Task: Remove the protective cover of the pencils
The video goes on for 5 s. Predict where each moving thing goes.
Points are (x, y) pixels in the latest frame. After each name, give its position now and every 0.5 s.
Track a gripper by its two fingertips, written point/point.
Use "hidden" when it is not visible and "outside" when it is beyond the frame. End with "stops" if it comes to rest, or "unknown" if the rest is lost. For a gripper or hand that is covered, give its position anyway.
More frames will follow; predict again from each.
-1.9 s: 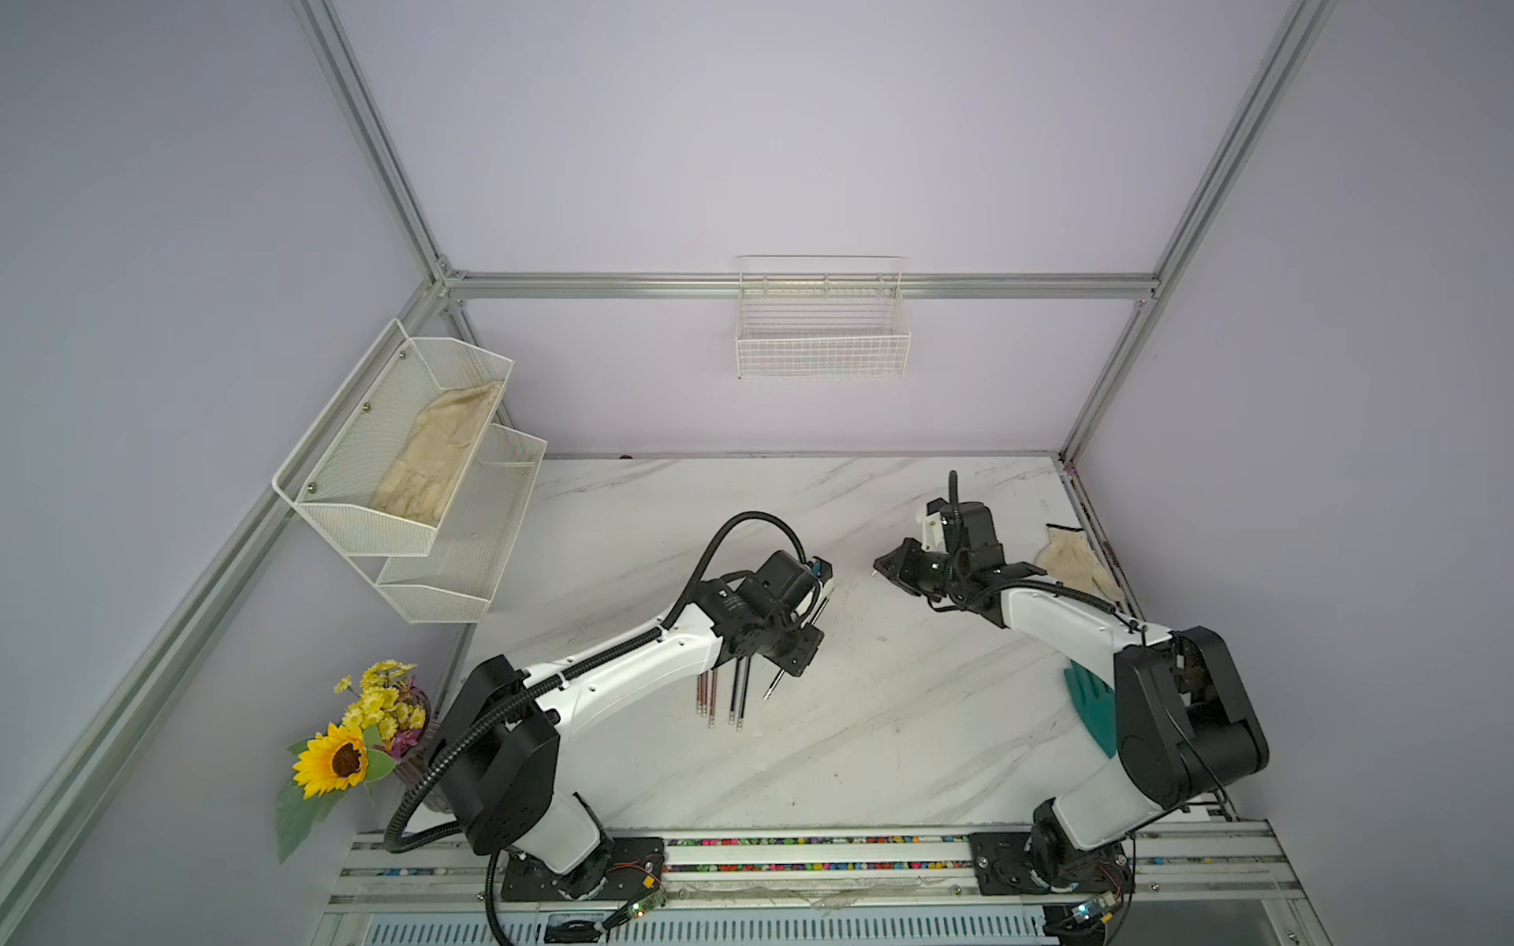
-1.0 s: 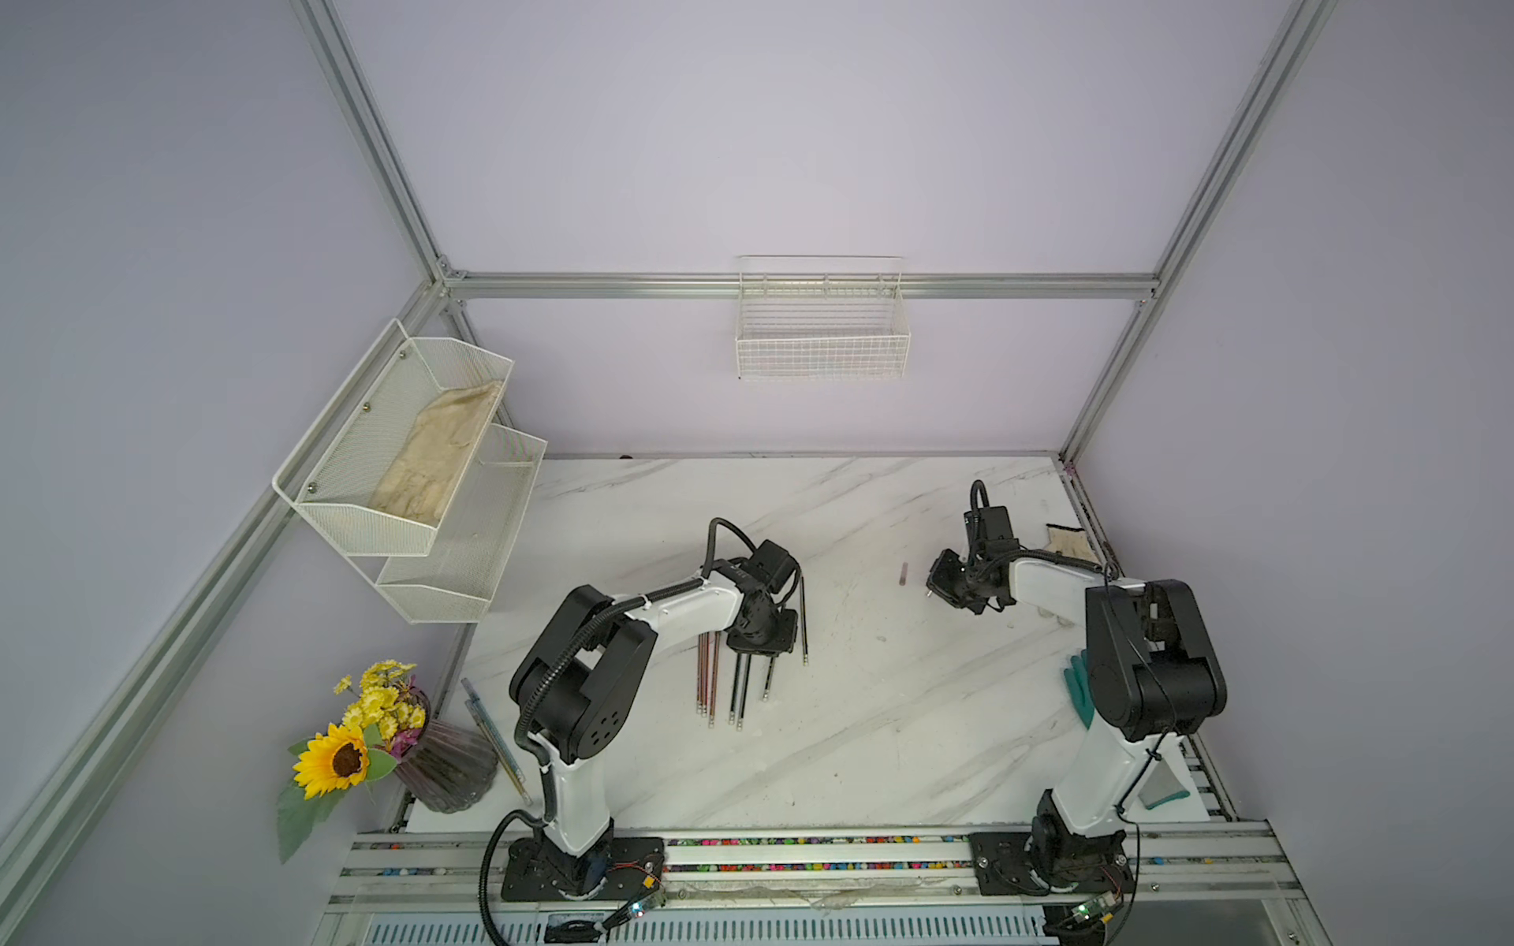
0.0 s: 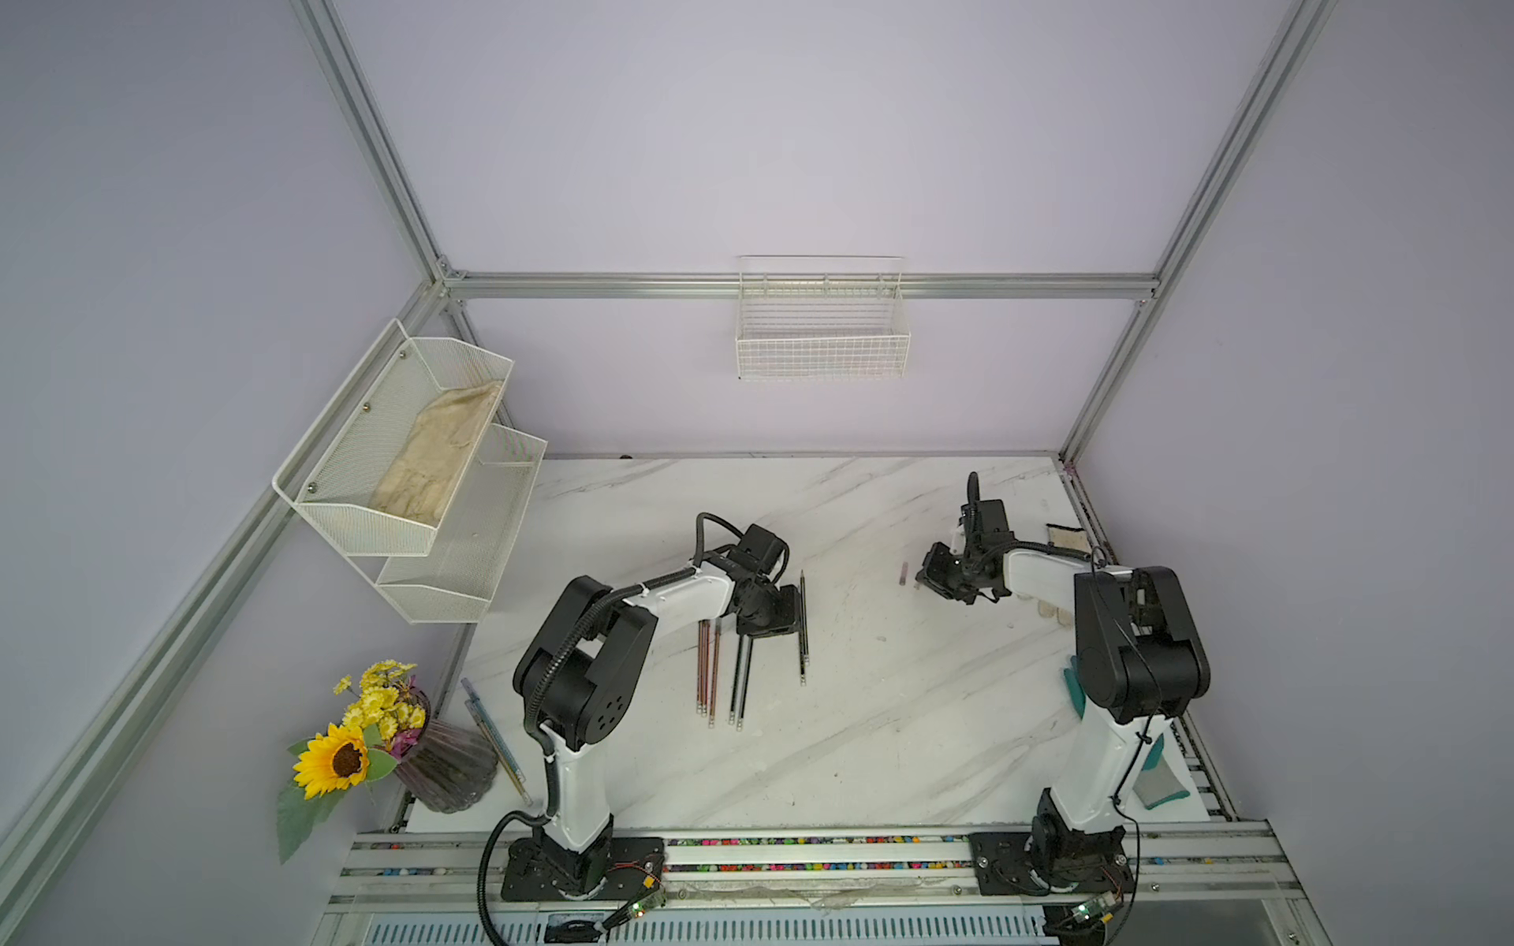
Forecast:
robot's left gripper: (790, 628)/(800, 626) (790, 625)/(799, 623) (792, 611)/(802, 609) (780, 597)/(789, 596) (680, 634)/(704, 624) (561, 761)/(614, 714) (564, 752)/(604, 701) (655, 584)/(714, 556) (704, 538)/(769, 522) (687, 531)/(755, 515) (683, 531)/(752, 517)
robot's right gripper: (917, 577)/(922, 580) (911, 580)/(917, 584) (908, 578)/(917, 584) (911, 568)/(922, 575) (910, 560)/(920, 566) (882, 570)/(892, 576) (858, 587)/(866, 590) (713, 688)/(714, 688) (581, 735)/(591, 730) (522, 769)/(553, 726) (517, 790)/(536, 732)

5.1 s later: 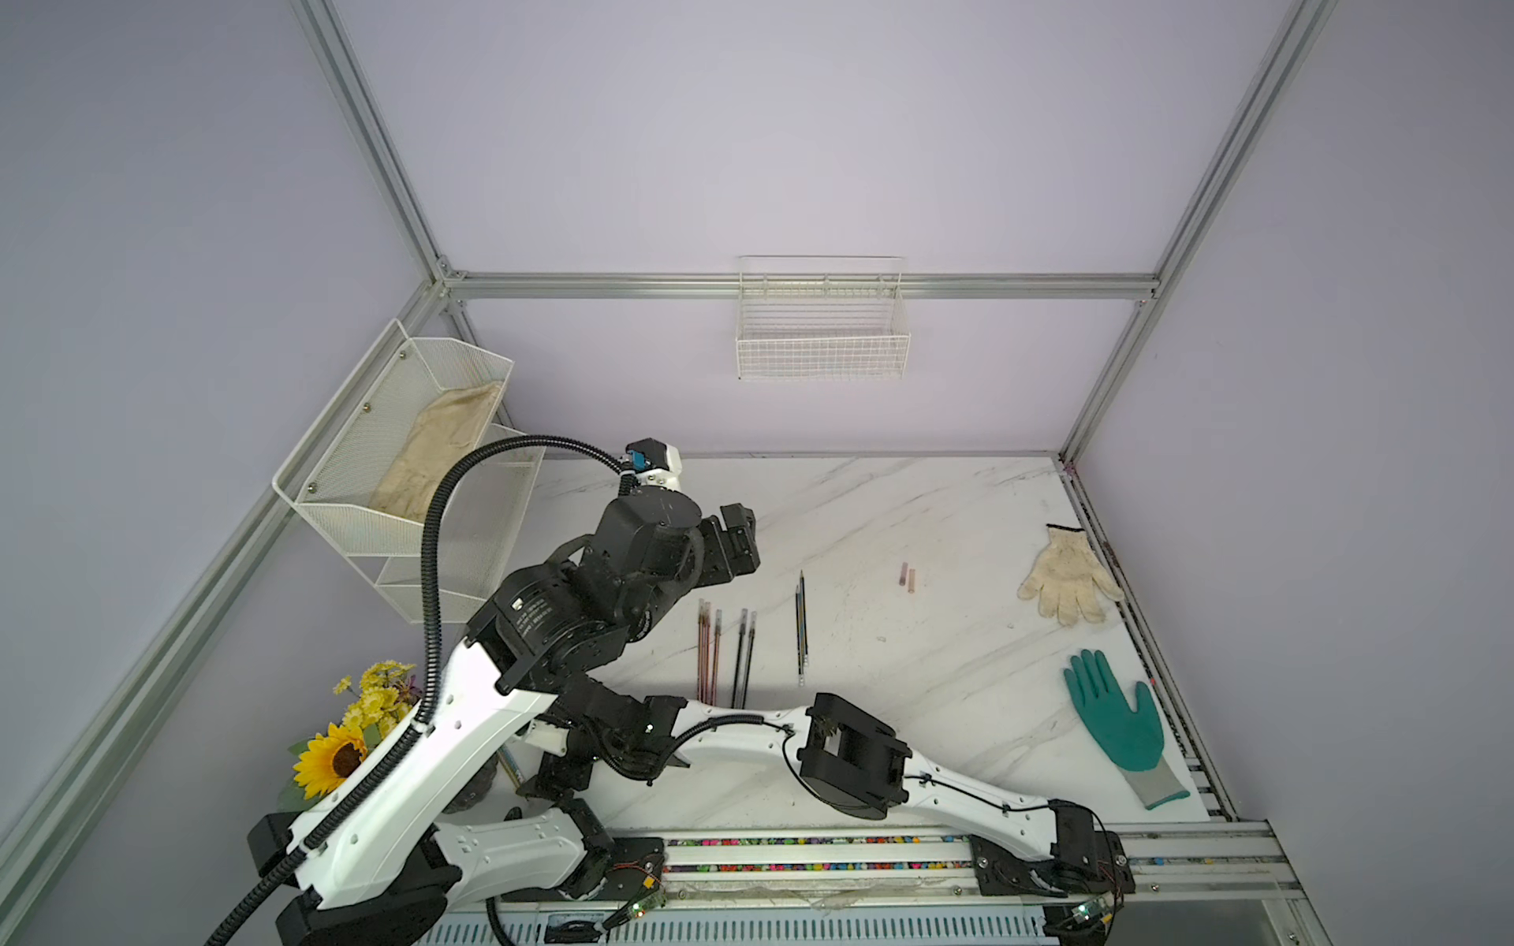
robot's right gripper: (516, 798)/(532, 739) (489, 805)/(506, 740) (491, 804)/(510, 746) (501, 778)/(520, 739) (515, 754)/(526, 735) (526, 736)/(531, 729) (525, 741)/(536, 726) (518, 750)/(539, 714) (514, 745)/(536, 708) (518, 749)/(541, 714) (530, 730)/(540, 714)

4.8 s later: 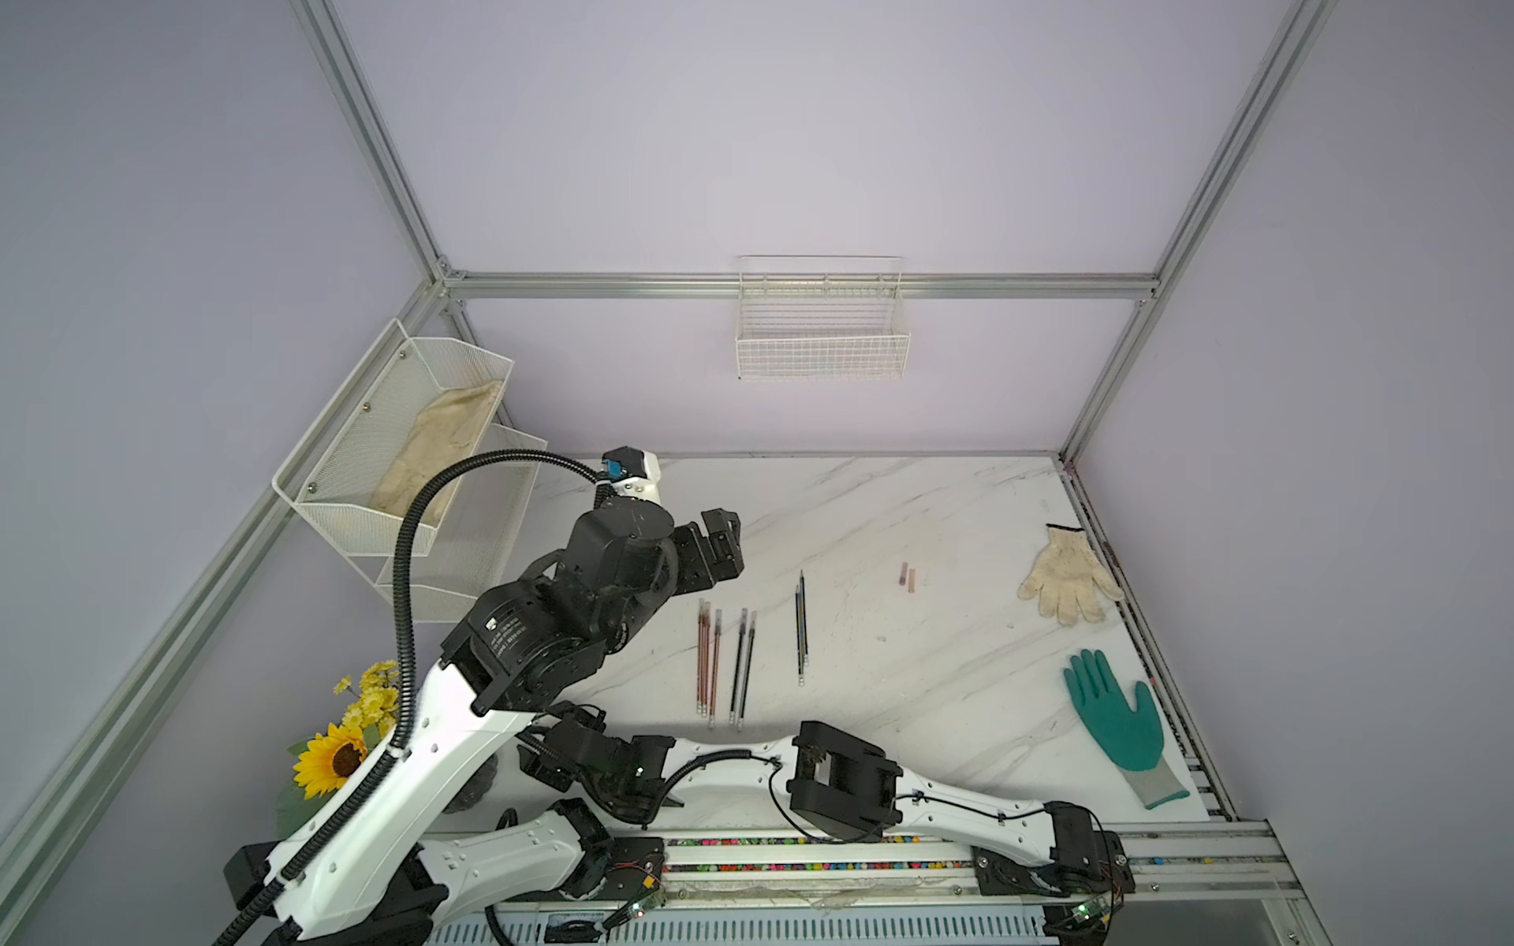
robot's right gripper: (521, 746)/(545, 709) (533, 726)/(543, 711) (534, 725)/(550, 703) (541, 732)/(553, 715) (551, 719)/(560, 710) (583, 688)/(592, 683) (609, 676)/(614, 674) (644, 671)/(653, 670) (592, 697)/(619, 681) (533, 745)/(557, 717) (545, 724)/(553, 715)

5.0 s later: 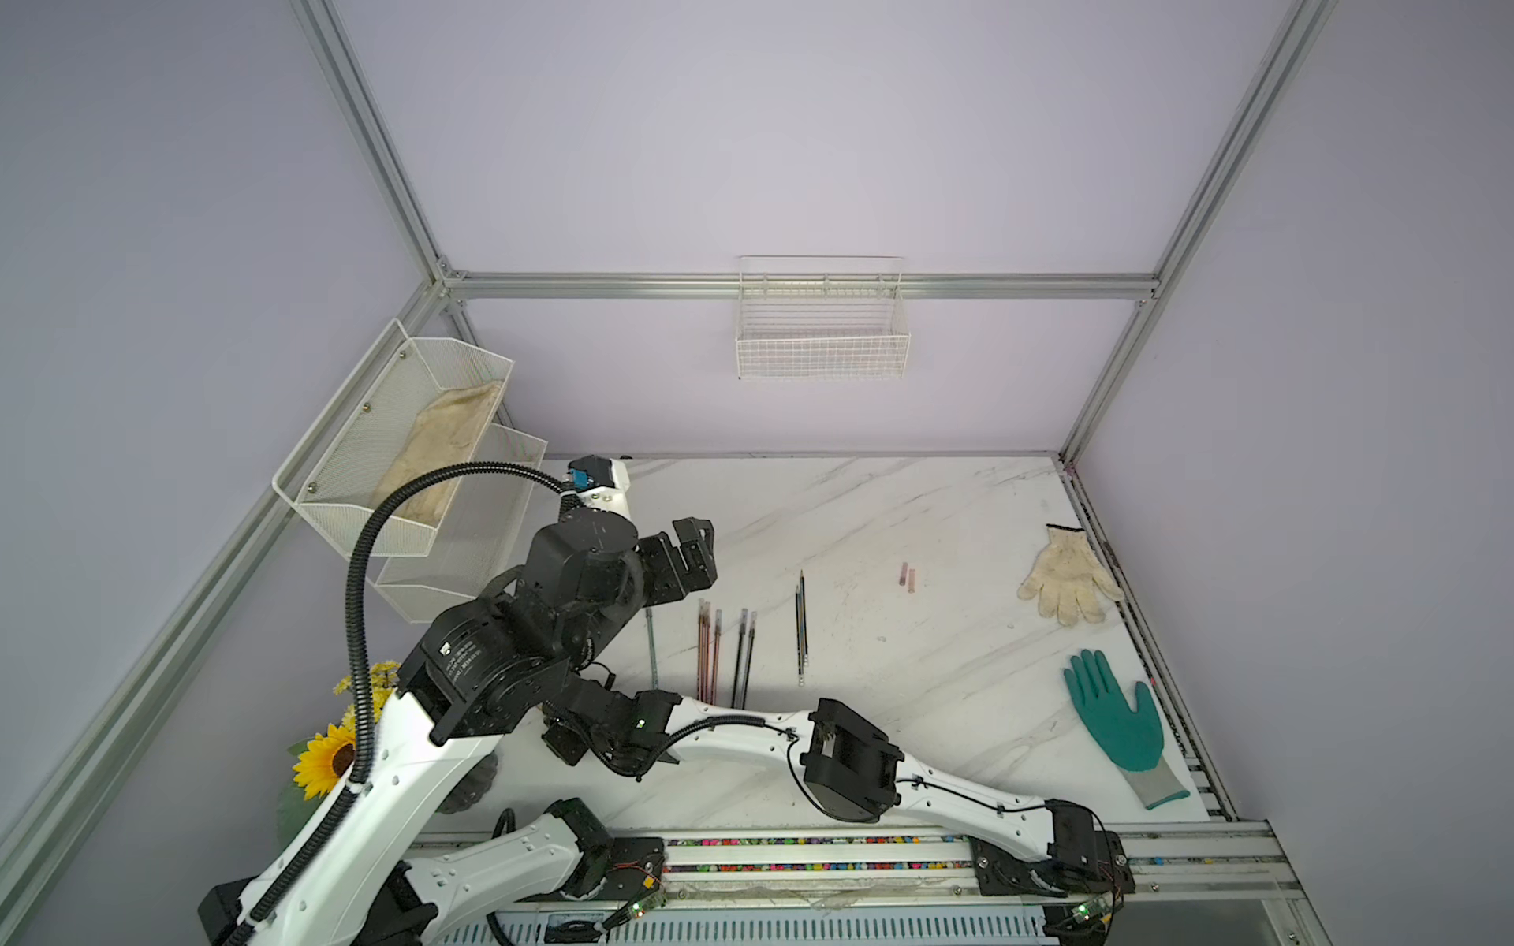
teal pencil: (651, 646) (651, 646) (668, 646) (693, 653) stops
yellow pencil: hidden hidden (653, 643) (667, 643) (681, 643) stops
robot's left gripper: (638, 544)/(711, 527) (640, 544)/(713, 527) (638, 545)/(710, 528) (641, 545)/(714, 528) (646, 544)/(719, 528) (601, 582)/(665, 557) (704, 631)/(741, 630) (745, 670)/(773, 674) stops
robot's right gripper: (545, 724)/(553, 715) (565, 707)/(569, 705) (634, 667)/(637, 667) (668, 661)/(671, 661) (681, 656)/(689, 658) (693, 621)/(709, 622) (842, 614)/(859, 616) (851, 630)/(868, 630) stops

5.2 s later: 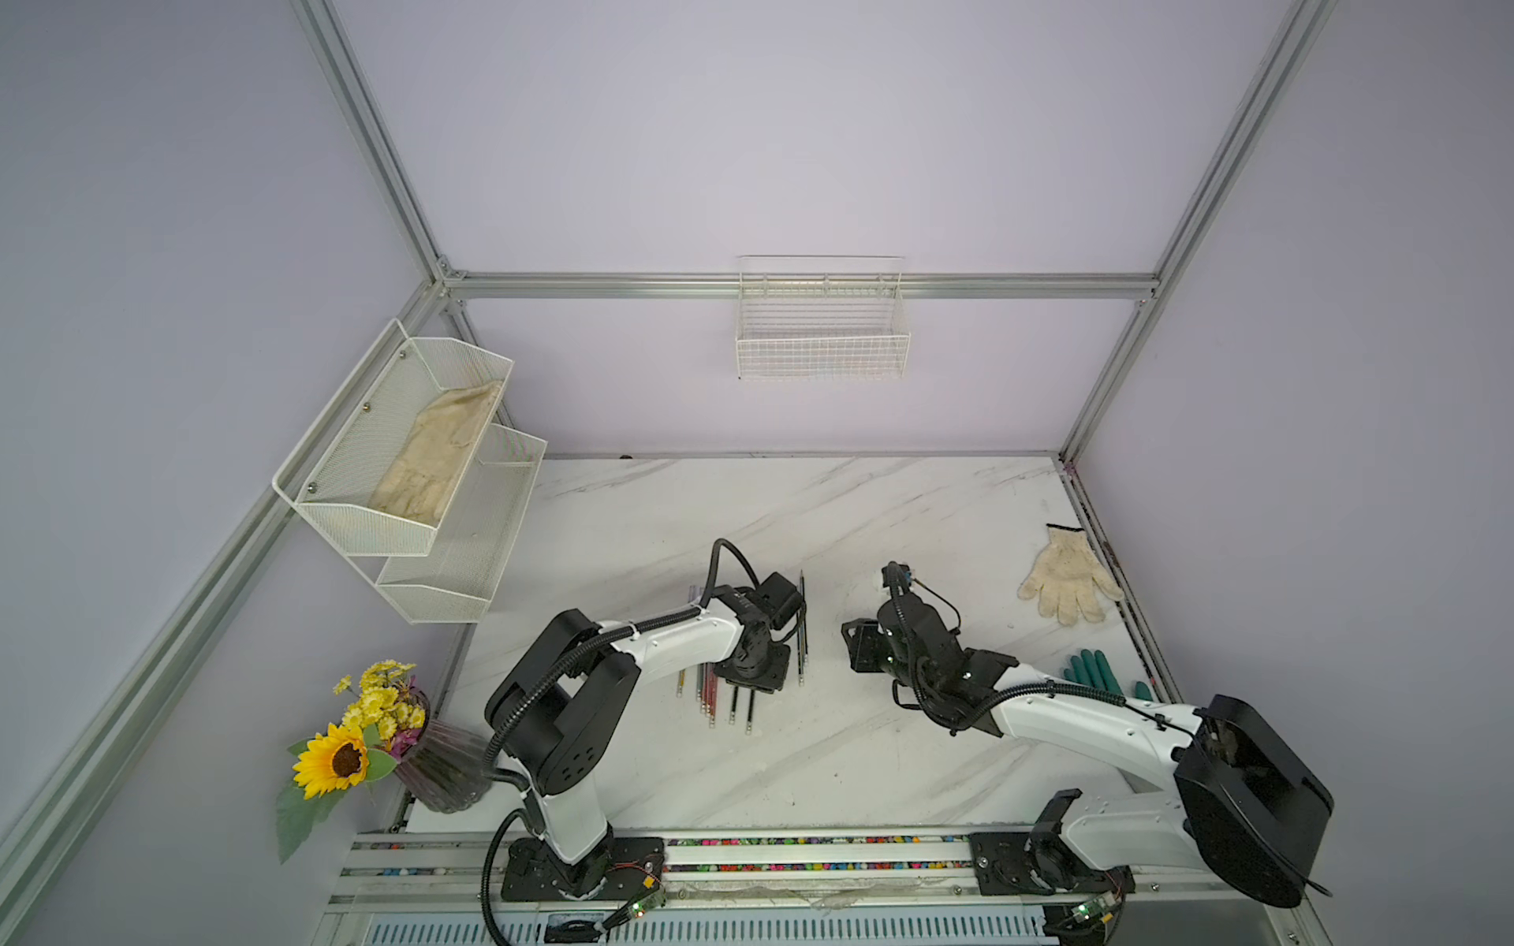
dark blue pencil: (755, 676) (759, 676) (757, 673) (759, 661) (772, 637) stops
robot's left gripper: (752, 679)/(769, 682) (756, 681)/(763, 682) (757, 681)/(759, 682) (759, 664)/(760, 664) (771, 640)/(773, 640) (775, 642)/(776, 643) (775, 640)/(777, 640) (764, 635)/(787, 641) (777, 636)/(779, 637) (768, 631)/(771, 631) (777, 643)/(779, 644)
robot's right gripper: (844, 626)/(860, 627) (844, 626)/(861, 627) (844, 626)/(860, 627) (817, 629)/(834, 628) (781, 630)/(794, 627) (774, 623)/(786, 623) (773, 605)/(775, 605) (773, 601)/(775, 602) (776, 591)/(777, 592) (778, 603)/(787, 611) (804, 583)/(814, 587)

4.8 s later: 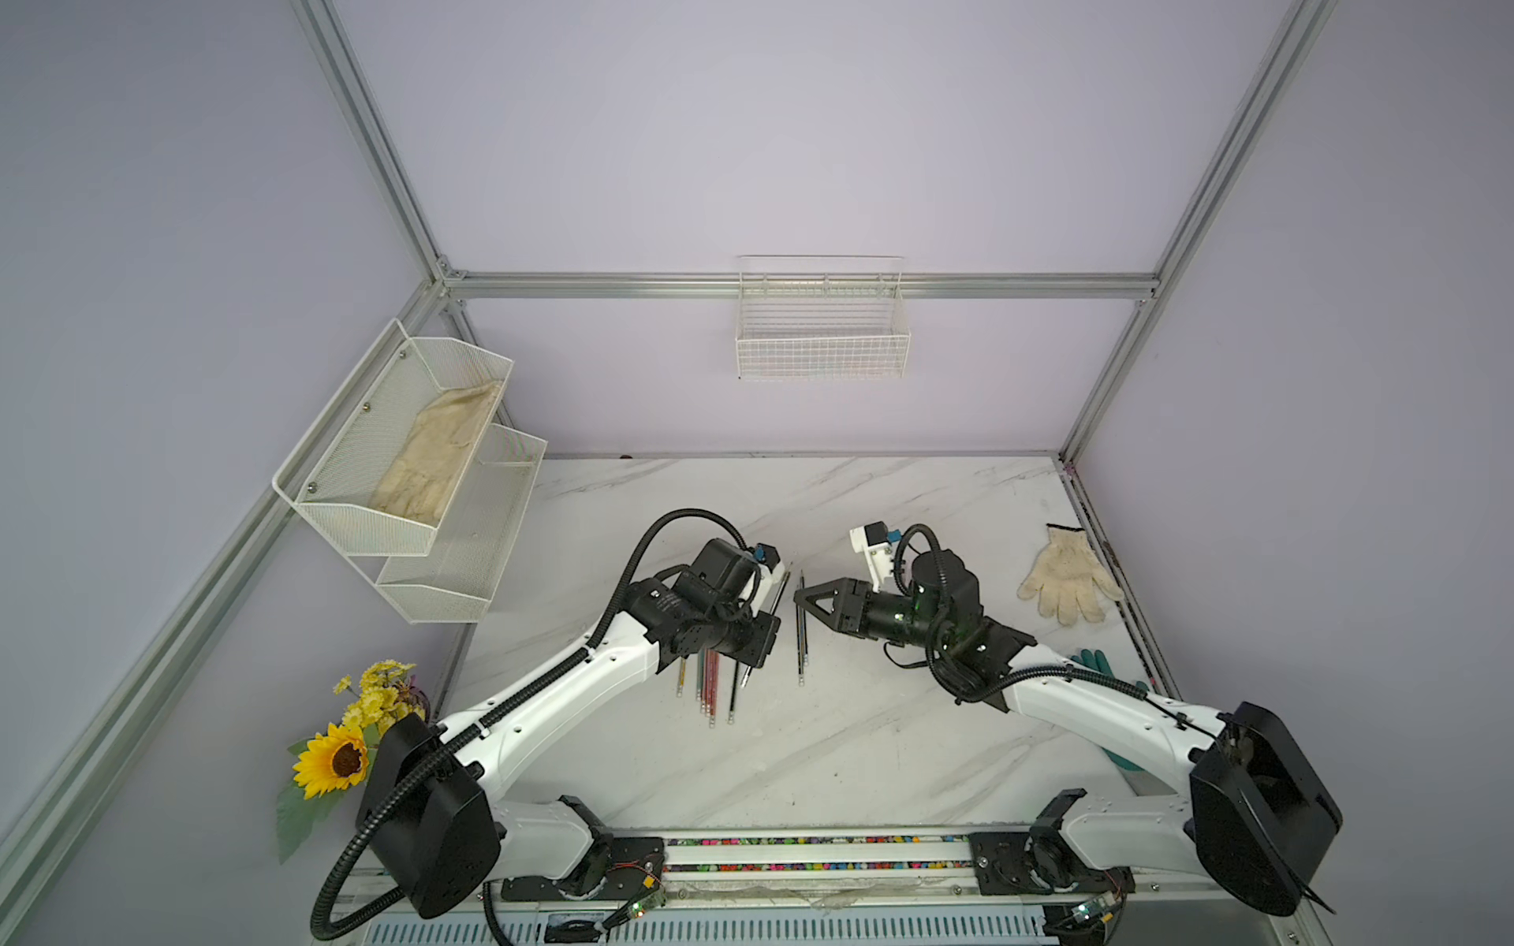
dark blue pencil: (766, 629) (774, 636) (774, 636) (776, 634) (778, 632) (779, 630) (784, 624) (793, 623) (804, 624) (795, 621) (781, 637)
small clear pencil cap: (788, 575) (800, 584) (800, 584) (801, 582) (803, 580) (806, 578) (813, 571) (824, 570) (837, 575) (826, 567) (858, 514)
robot's left gripper: (771, 639)/(773, 640) (780, 646)/(782, 647) (781, 645)/(783, 646) (781, 646)/(783, 647) (783, 645)/(785, 646) (787, 640)/(788, 641) (792, 631)/(794, 632) (796, 631)/(798, 632) (807, 636)/(809, 637) (801, 624)/(802, 625) (778, 663)/(780, 664)
robot's right gripper: (797, 595)/(807, 599) (804, 583)/(813, 587) (799, 580)/(807, 583) (795, 573)/(801, 576) (799, 570)/(802, 572) (806, 564)/(809, 566) (811, 552)/(814, 553) (820, 554)/(822, 555) (837, 559)/(839, 559) (822, 544)/(826, 544) (880, 492)/(881, 494)

